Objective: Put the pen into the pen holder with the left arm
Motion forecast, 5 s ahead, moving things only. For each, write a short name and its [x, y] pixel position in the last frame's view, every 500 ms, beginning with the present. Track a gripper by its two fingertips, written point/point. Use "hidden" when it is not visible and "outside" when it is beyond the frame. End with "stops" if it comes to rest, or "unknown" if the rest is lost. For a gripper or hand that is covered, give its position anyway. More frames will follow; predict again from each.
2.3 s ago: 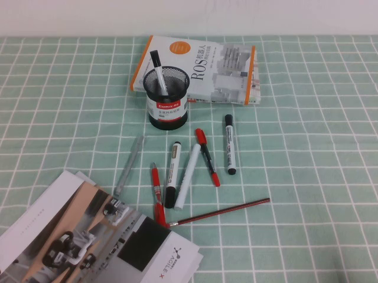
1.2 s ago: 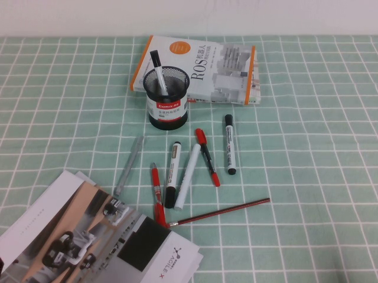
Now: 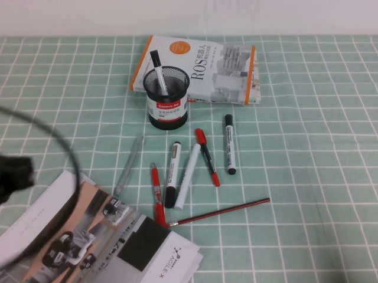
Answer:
grey pen: [129, 166] [129, 166] [129, 166] [129, 166] [129, 160] [128, 133] [130, 85] [130, 53] [146, 44] [152, 50] [155, 57]
robot's left gripper: [27, 166]/[27, 166] [113, 160]/[113, 160] [128, 161]/[130, 162] [122, 170]/[132, 173] [124, 173]/[128, 175] [125, 145]/[127, 146] [127, 81]/[130, 82] [116, 53]/[119, 54] [148, 51]/[151, 52] [152, 54]/[154, 54] [157, 66]/[159, 66]

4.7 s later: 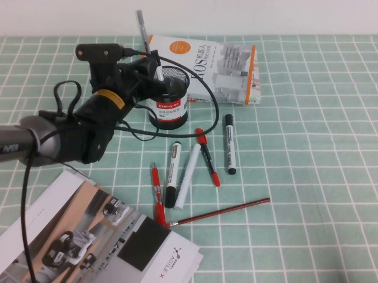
grey pen: [149, 54] [158, 61] [165, 80] [166, 84] stops
white marker with black cap: [162, 83] [163, 82] [171, 82] stops
robot's left gripper: [151, 63]/[153, 63] [155, 69]/[158, 69] [148, 74]/[158, 74] [142, 72]/[153, 74] [115, 82]/[116, 82] [62, 150]/[62, 150] [48, 176]/[48, 176] outside outside stops

